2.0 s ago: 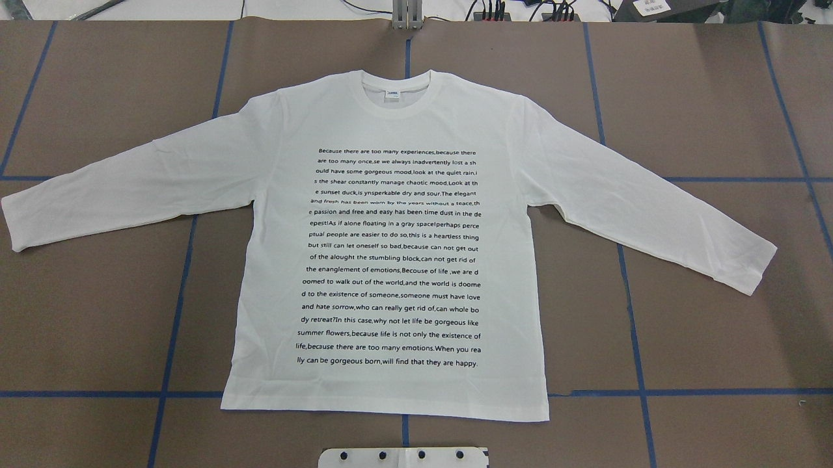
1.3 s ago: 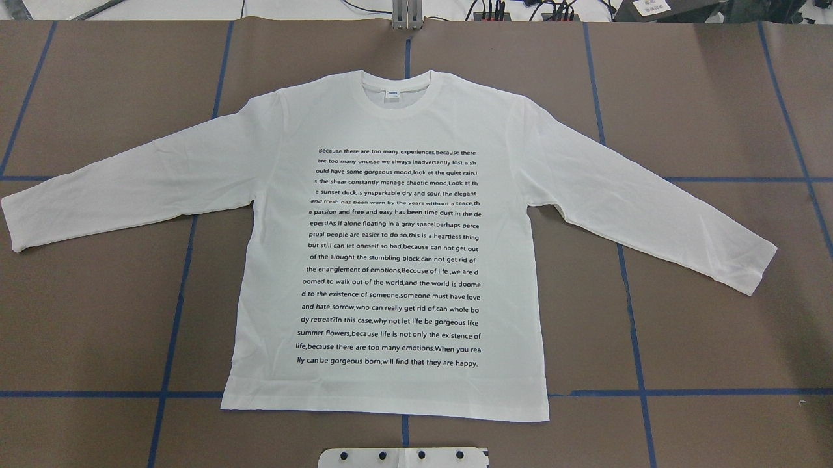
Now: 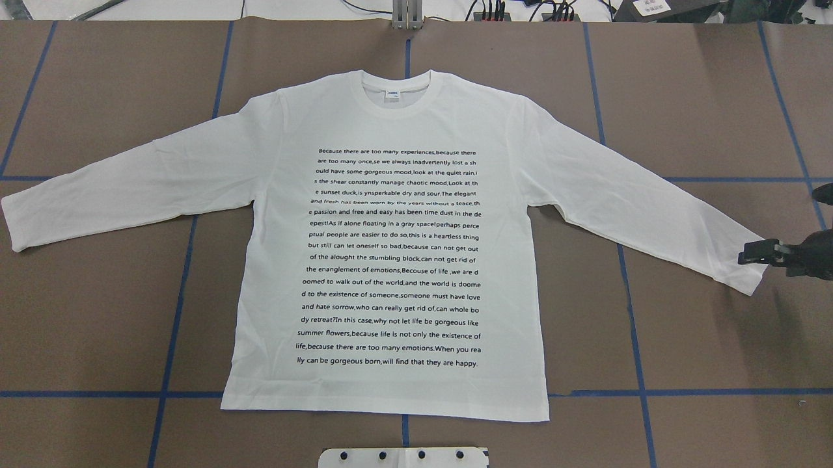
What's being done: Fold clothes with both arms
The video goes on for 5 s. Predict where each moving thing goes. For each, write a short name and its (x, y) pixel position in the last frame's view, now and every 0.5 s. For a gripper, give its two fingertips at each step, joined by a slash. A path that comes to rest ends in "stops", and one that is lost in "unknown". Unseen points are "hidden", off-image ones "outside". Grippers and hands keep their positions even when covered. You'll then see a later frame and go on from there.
white long-sleeve printed shirt: (388, 237) (388, 237) (388, 237) (388, 237) (386, 237) (379, 236) (370, 236) (363, 237) stops
robot's right gripper: (741, 259)/(787, 270) (735, 267)/(775, 277) (732, 267)/(756, 274) (742, 270)/(744, 270) (706, 238)/(708, 239) (599, 153)/(600, 153) (496, 90)/(497, 90) (407, 70)/(408, 71) (345, 89)/(347, 89) (320, 129)/(322, 130) (301, 161)/(303, 161)

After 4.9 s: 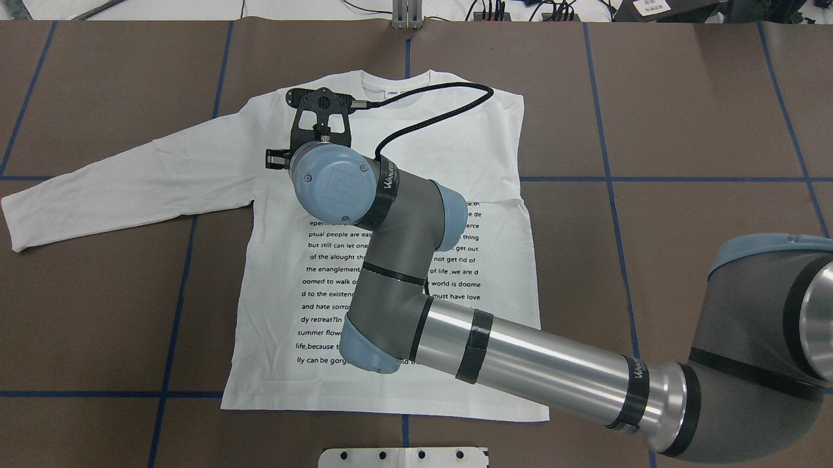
robot's left gripper: outside outside outside outside outside outside outside (49, 68)/(100, 80) (188, 104)/(239, 110) (265, 130)/(315, 129) (283, 157)/(330, 155)
robot's right gripper: (304, 156)/(306, 156) (293, 176)/(295, 176) (283, 183)/(310, 183) (292, 164)/(345, 166) (368, 92)/(420, 97) (475, 45)/(525, 48) (584, 38)/(633, 36) (656, 42)/(703, 38) (678, 49)/(724, 46) stops

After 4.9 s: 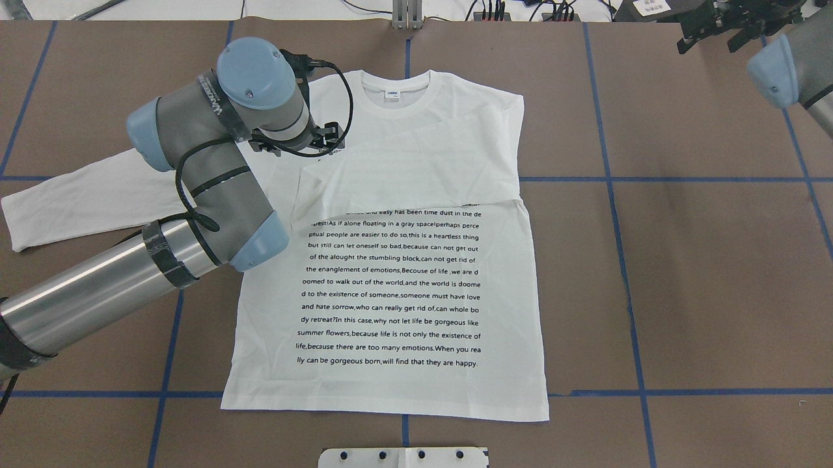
robot's left gripper: (281, 151)/(329, 149) (279, 167)/(326, 166) (282, 179)/(328, 179) (276, 181)/(322, 181) (262, 176)/(309, 178) (222, 142)/(270, 150) (189, 104)/(237, 117) (118, 62)/(162, 89) outside/(35, 96) outside outside/(15, 207)
robot's right gripper: (681, 50)/(728, 48) (681, 50)/(728, 48) (680, 50)/(727, 48) (678, 50)/(725, 48) (677, 49)/(724, 47) (676, 48)/(723, 46) (699, 47)/(747, 46) (781, 75)/(831, 70) outside outside outside

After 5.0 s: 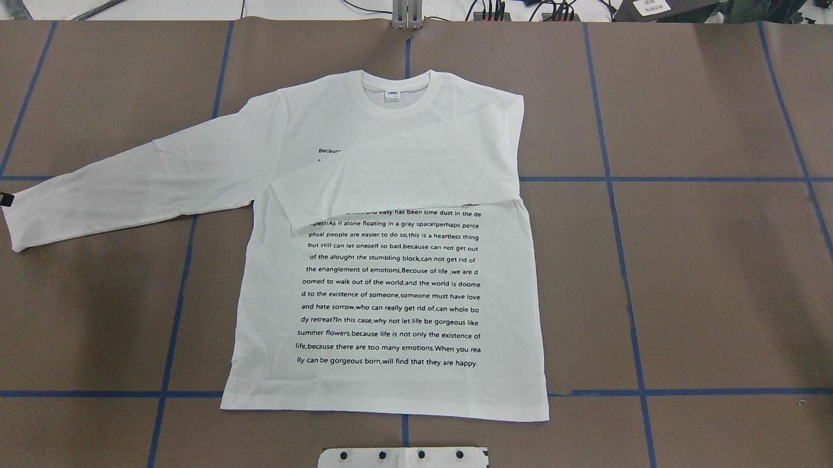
white long-sleeve printed shirt: (361, 241) (361, 241) (361, 241) (361, 241) (361, 241) (361, 241) (362, 241) (366, 241) (370, 241) (378, 242) (383, 243)
robot's left gripper: outside/(17, 210) (2, 242)/(36, 253) (10, 243)/(42, 253) (12, 239)/(42, 249) (13, 240)/(39, 249) (16, 242)/(35, 248) (34, 236)/(35, 236) (72, 195)/(73, 195) (137, 130)/(138, 130) (210, 79)/(212, 79) (292, 81)/(294, 81)

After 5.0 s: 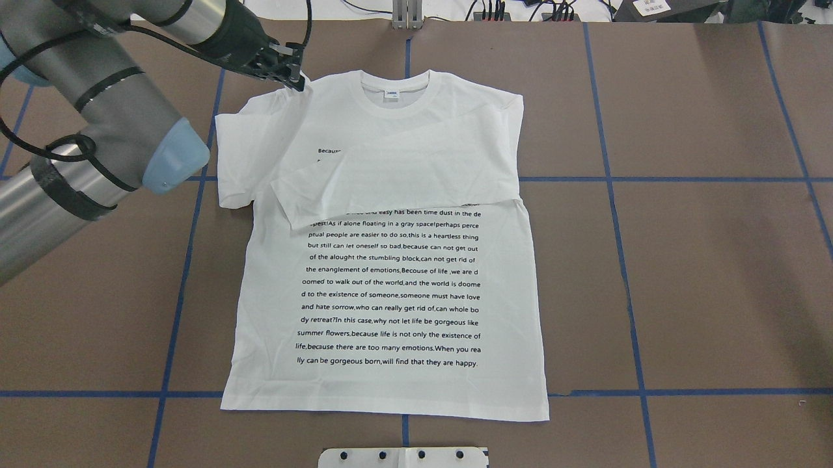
robot's left gripper: (296, 83)/(298, 83) (372, 135)/(373, 136) (405, 177)/(407, 178) (436, 214)/(437, 215) (438, 228)/(468, 238) (415, 214)/(457, 228) (373, 163)/(414, 179) (314, 117)/(352, 139) (277, 100)/(311, 125) (254, 97)/(286, 123) (249, 98)/(280, 124)
robot's right gripper: outside outside outside outside outside outside outside (710, 150)/(767, 150) (595, 166)/(649, 166) (515, 181)/(565, 179) (458, 180)/(505, 179)

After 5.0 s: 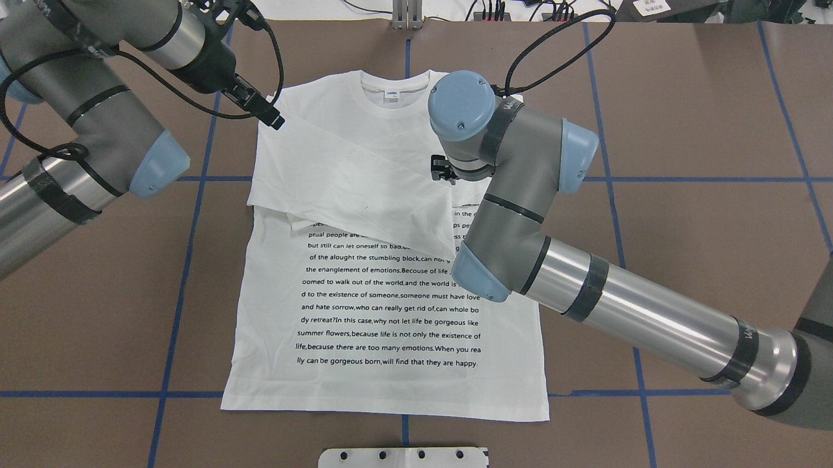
robot's left gripper: (248, 98)/(280, 124) (245, 94)/(277, 120) (243, 92)/(275, 118) (243, 92)/(275, 118) (243, 92)/(275, 118) (243, 92)/(275, 118) (243, 92)/(275, 118) (244, 91)/(276, 118) (243, 92)/(276, 118) (236, 137)/(275, 156) (224, 207)/(268, 223)
robot's right gripper: (456, 180)/(504, 179) (433, 191)/(479, 190) (418, 205)/(463, 202) (411, 210)/(456, 207) (412, 211)/(457, 208) (420, 214)/(464, 210) (448, 217)/(491, 209) (508, 223)/(553, 210) (548, 217)/(599, 202) (575, 229)/(635, 220) (566, 253)/(625, 255)

